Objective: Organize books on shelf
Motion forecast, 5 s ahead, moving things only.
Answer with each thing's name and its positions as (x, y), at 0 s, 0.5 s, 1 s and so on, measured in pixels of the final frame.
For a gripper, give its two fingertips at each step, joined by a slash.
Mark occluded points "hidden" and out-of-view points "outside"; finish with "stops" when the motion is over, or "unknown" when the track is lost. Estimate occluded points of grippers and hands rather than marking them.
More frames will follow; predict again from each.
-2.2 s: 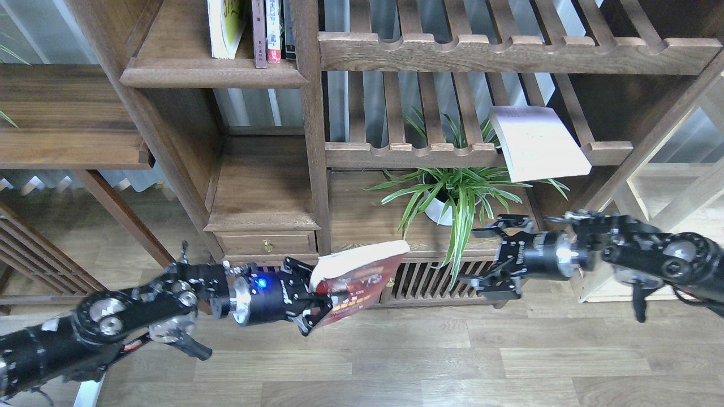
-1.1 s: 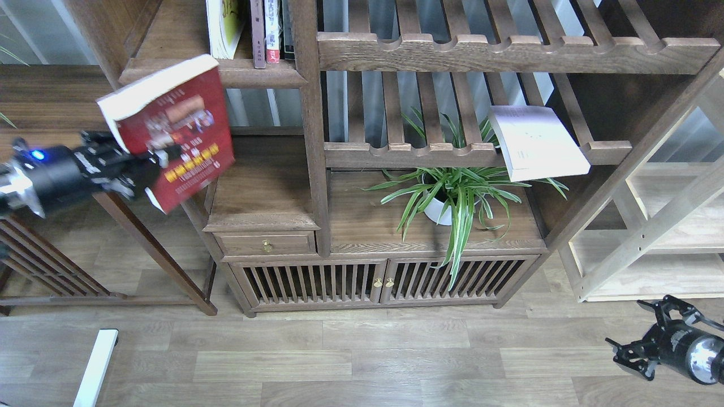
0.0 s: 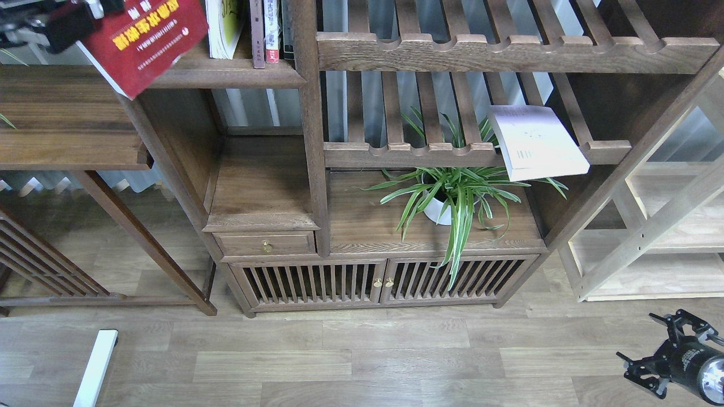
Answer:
red book: (127, 17) (112, 11) (142, 13) (172, 16) (181, 18) (188, 20) (186, 21) (190, 22) stops
robot's left gripper: outside outside outside outside outside outside outside/(180, 16) outside/(186, 24) (162, 11)/(159, 62) (150, 135)/(137, 176) (155, 205)/(139, 244)
robot's right gripper: (627, 309)/(661, 334) (624, 307)/(658, 333) (623, 306)/(657, 331) (622, 306)/(656, 331) (618, 305)/(652, 330) (617, 307)/(651, 332) (618, 308)/(651, 333) (616, 309)/(649, 333) (613, 308)/(646, 332) (583, 271)/(615, 286) (557, 235)/(589, 240)

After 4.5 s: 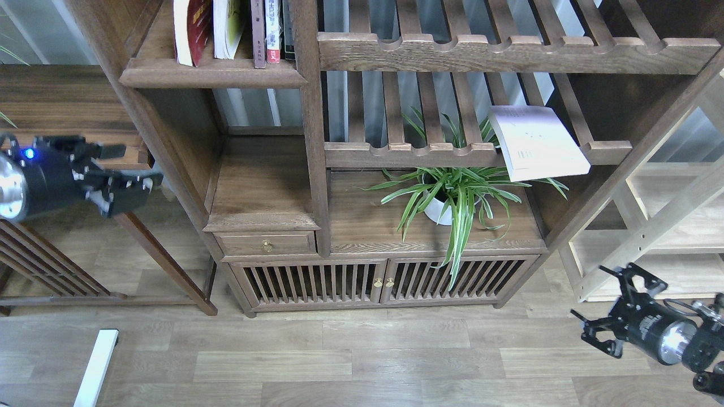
pale lavender book: (539, 142) (539, 142) (539, 142) (536, 140) (532, 136) (529, 132) (529, 132) (530, 129) (532, 129) (568, 153) (604, 178)
robot's left gripper: (149, 145)/(135, 184) (157, 211)/(141, 249) (167, 262)/(150, 300) (161, 265)/(144, 304) (159, 259)/(143, 298) (156, 255)/(140, 294) (156, 254)/(140, 293) (155, 251)/(140, 289) (154, 250)/(138, 289) (151, 247)/(136, 285) (148, 244)/(134, 283)
robot's right gripper: (578, 268)/(609, 281) (557, 230)/(589, 234) (559, 175)/(592, 176) (536, 154)/(571, 153) (538, 136)/(573, 134) (534, 141)/(570, 138) (531, 132)/(563, 129) (536, 134)/(551, 132) (540, 133)/(542, 133) (581, 154)/(583, 154) (646, 174)/(648, 174)

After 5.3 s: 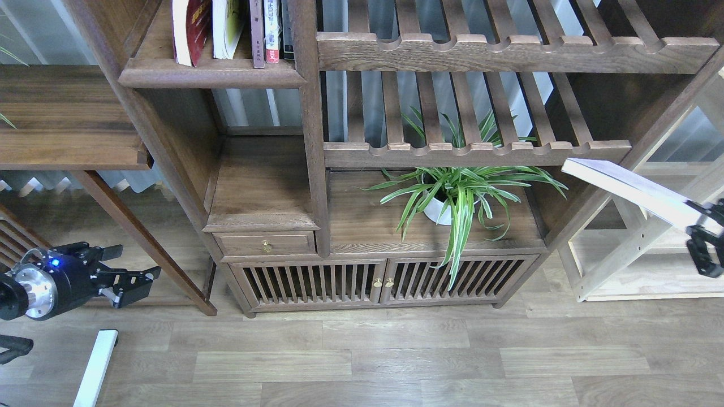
pale lavender book: (631, 192) (593, 234) (542, 270) (453, 281) (396, 305) (372, 311) (366, 312) (363, 310) (363, 298) (312, 243) (224, 159)
robot's left gripper: (146, 241)/(132, 280) (183, 207)/(171, 244) (245, 183)/(227, 216) (299, 257)/(271, 282) (348, 298)/(316, 317) (378, 299)/(347, 318) (381, 300)/(371, 306) (374, 309)/(374, 309) (370, 293)/(370, 293) (323, 240)/(323, 240) (224, 146)/(224, 146)
robot's right gripper: (693, 191)/(696, 191) (713, 232)/(717, 233) (587, 260)/(589, 260) (483, 264)/(486, 264) (439, 285)/(441, 285) (405, 287)/(407, 288) (393, 287)/(395, 287) (395, 286)/(397, 286) (428, 258)/(455, 269) (530, 255)/(557, 277) (603, 280)/(634, 305)

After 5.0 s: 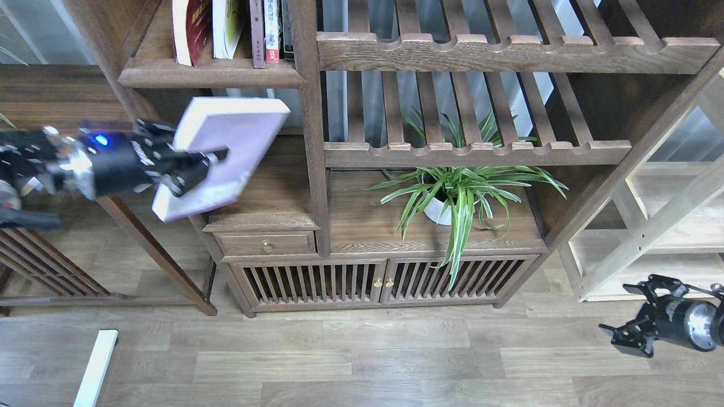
pale lavender book: (222, 156) (136, 88) (83, 32) (67, 5) (63, 3) (89, 2) (97, 2) (118, 6) (135, 11) (146, 16) (154, 23)
robot's left gripper: (221, 143)/(221, 143) (115, 51)/(115, 51) outside outside outside outside outside outside outside outside outside
robot's right gripper: (604, 280)/(635, 305) (623, 300)/(657, 324) (630, 302)/(666, 326) (634, 301)/(670, 325) (629, 298)/(665, 322) (630, 297)/(665, 321) (628, 296)/(663, 320) (626, 296)/(661, 320) (623, 294)/(658, 317) (618, 293)/(652, 317) (617, 291)/(651, 314)

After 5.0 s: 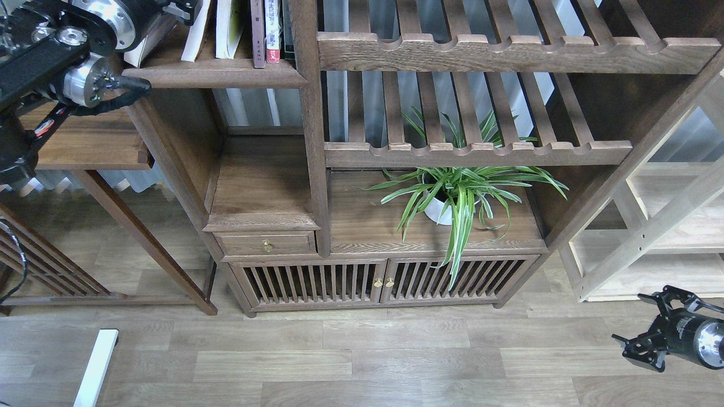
pale lavender book: (154, 23) (156, 25) (164, 24) (175, 23) (187, 23) stops
robot's left gripper: outside outside outside outside outside outside (168, 64)/(160, 110) (182, 229)/(171, 270) (164, 345)/(160, 394) outside outside
robot's right gripper: (617, 291)/(651, 315) (617, 289)/(651, 312) (616, 288)/(650, 312) (616, 289)/(650, 312) (616, 286)/(649, 310) (620, 286)/(653, 310) (624, 290)/(659, 314) (634, 305)/(671, 329) (626, 330)/(663, 354) (604, 372)/(643, 396) outside

